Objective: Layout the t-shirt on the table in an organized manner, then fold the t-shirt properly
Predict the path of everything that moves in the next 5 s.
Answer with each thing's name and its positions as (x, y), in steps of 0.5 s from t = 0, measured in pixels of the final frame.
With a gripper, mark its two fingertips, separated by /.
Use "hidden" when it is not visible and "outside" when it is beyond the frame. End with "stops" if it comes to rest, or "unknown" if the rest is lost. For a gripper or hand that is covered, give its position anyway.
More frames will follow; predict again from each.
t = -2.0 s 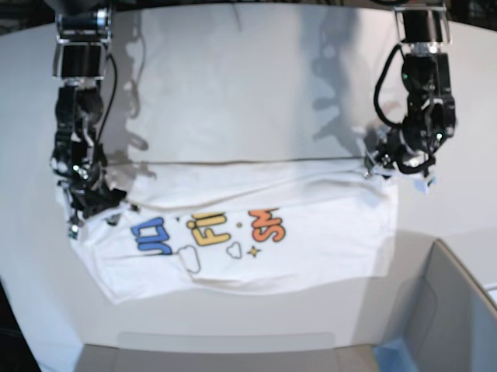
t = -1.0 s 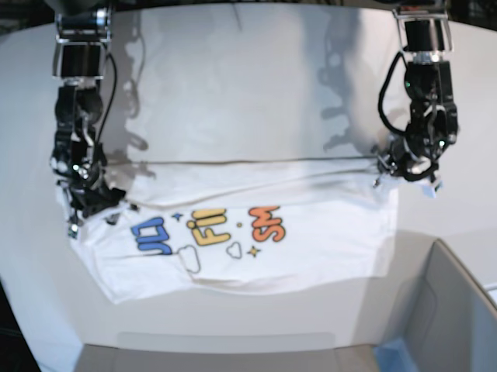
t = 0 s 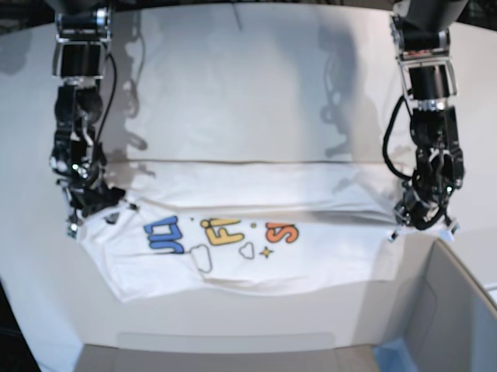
white printed t-shirt: (239, 226) (239, 226) (239, 226) (239, 226) (239, 226) (239, 226) (239, 226) (239, 226) (239, 226) (237, 223) (227, 209)
robot's left gripper: (392, 227)/(391, 228) (393, 220)/(381, 233) (397, 208)/(385, 219) (394, 190)/(382, 200) (393, 187)/(382, 197) (421, 180)/(409, 194) (389, 177)/(375, 187) (398, 181)/(384, 191) (386, 182)/(371, 190) (380, 182)/(379, 183) (380, 161)/(379, 162)
robot's right gripper: (109, 220)/(98, 215) (101, 227)/(89, 222) (70, 215)/(60, 208) (67, 161)/(60, 152) (89, 185)/(81, 177) (83, 182)/(75, 174) (83, 182)/(75, 174) (83, 182)/(75, 174) (83, 182)/(75, 174) (74, 176)/(74, 175) (52, 159)/(51, 158)

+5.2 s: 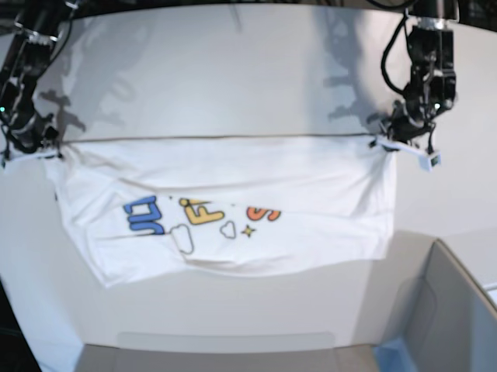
white printed t-shirt: (223, 203) (229, 180) (231, 156) (227, 144) stops
robot's left gripper: (375, 146)/(374, 147) (387, 110)/(386, 111) (384, 92)/(383, 92) (384, 84)/(382, 84) (399, 87)/(389, 91) (400, 103)/(389, 107) (390, 160)/(379, 165) (389, 157)/(379, 162) (390, 157)/(379, 162) (387, 157)/(377, 162) (384, 156)/(374, 161)
robot's right gripper: (51, 154)/(50, 153) (62, 118)/(61, 118) (68, 91)/(67, 90) (49, 87)/(48, 86) (56, 94)/(49, 88) (18, 129)/(11, 121) (95, 203)/(88, 196) (88, 193)/(81, 185) (86, 186)/(80, 178) (97, 191)/(90, 183) (97, 189)/(90, 181)

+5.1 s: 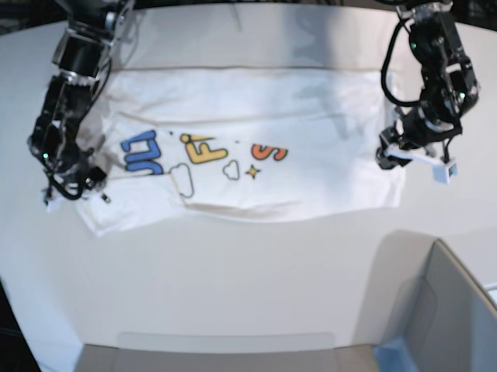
robot's left gripper: (383, 156)/(373, 161) (383, 155)/(373, 161) (383, 155)/(373, 161) (383, 155)/(373, 160) (383, 155)/(373, 160) (383, 155)/(373, 160) (383, 156)/(373, 161) (388, 195)/(378, 205) (383, 188)/(366, 199) (386, 191)/(366, 199) (384, 197)/(381, 198)
robot's right gripper: (97, 189)/(90, 181) (103, 191)/(101, 190) (100, 195)/(99, 194) (102, 200)/(97, 195) (104, 198)/(98, 193) (104, 193)/(100, 188) (99, 198)/(99, 198) (91, 214)/(90, 213) stops

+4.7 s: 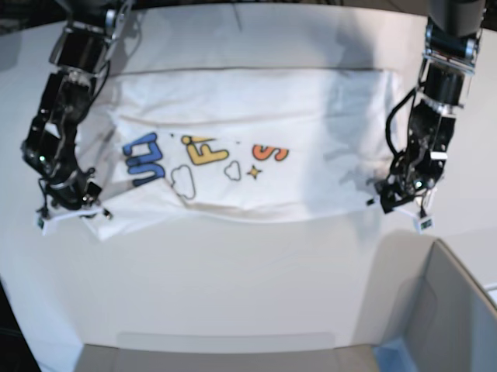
white printed t-shirt: (229, 145) (230, 144) (230, 141) (227, 129) (224, 119) (224, 119) (224, 119) (224, 120) (225, 120) (225, 120) (219, 127)
robot's left gripper: (393, 194)/(374, 201) (383, 199)/(381, 199) (397, 196)/(395, 197) (411, 177)/(410, 178) (417, 142)/(415, 143) (409, 118)/(407, 119) (405, 104)/(396, 109) (430, 107)/(422, 115) (433, 108)/(425, 117) (399, 123)/(389, 129) (407, 121)/(392, 130)
robot's right gripper: (90, 212)/(90, 211) (88, 213)/(88, 213) (75, 208)/(74, 207) (64, 178)/(64, 178) (60, 146)/(59, 145) (65, 106)/(65, 106) (71, 99)/(71, 99) (80, 87)/(77, 83) (84, 126)/(82, 123) (133, 143)/(131, 142) (133, 134)/(125, 129)

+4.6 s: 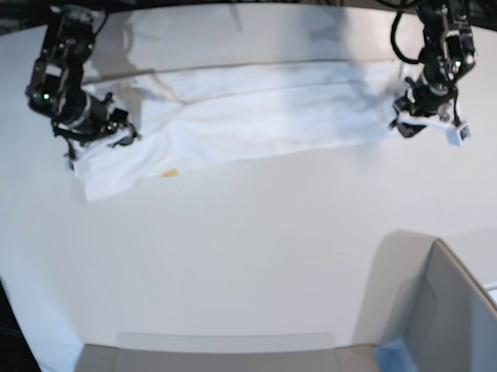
white printed t-shirt: (225, 120) (217, 129) (210, 136) (210, 136) (210, 135) (206, 137) (202, 138) (206, 140) (231, 145) (229, 153) (203, 156)
robot's left gripper: (402, 125)/(391, 131) (407, 117)/(392, 126) (412, 115)/(395, 124) (410, 110)/(396, 123) (404, 107)/(392, 119) (384, 92)/(368, 101) (360, 92)/(343, 97) (363, 110)/(361, 112) (404, 125)/(402, 127) (369, 154)/(367, 154) (281, 157)/(279, 157)
robot's right gripper: (129, 141)/(126, 139) (131, 134)/(124, 129) (108, 157)/(101, 152) (108, 156)/(102, 151) (107, 154)/(100, 149) (101, 152)/(94, 147) (101, 151)/(94, 146) (100, 152)/(93, 147) (108, 156)/(101, 151) (127, 159)/(120, 155) (128, 159)/(120, 155)

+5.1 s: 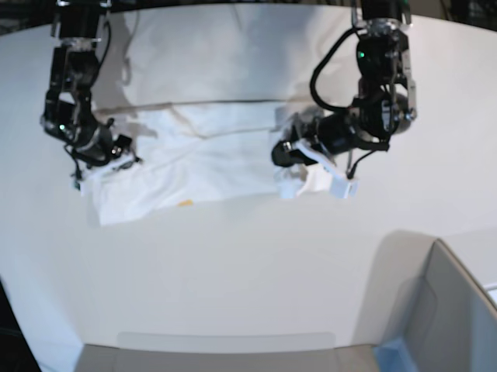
robot's left gripper: (274, 156)/(272, 157) (239, 152)/(236, 152) (241, 158)/(238, 159) (256, 169)/(244, 174) (239, 170)/(226, 174) (241, 141)/(232, 143) (227, 147)/(218, 148) stops
robot's right gripper: (128, 159)/(120, 155) (129, 157)/(121, 153) (128, 157)/(121, 153) (129, 157)/(121, 153) (129, 157)/(121, 153) (129, 157)/(121, 153) (130, 169)/(121, 165) (90, 190)/(73, 177) (70, 179)/(58, 165) (89, 176)/(77, 162) (120, 184)/(105, 172)

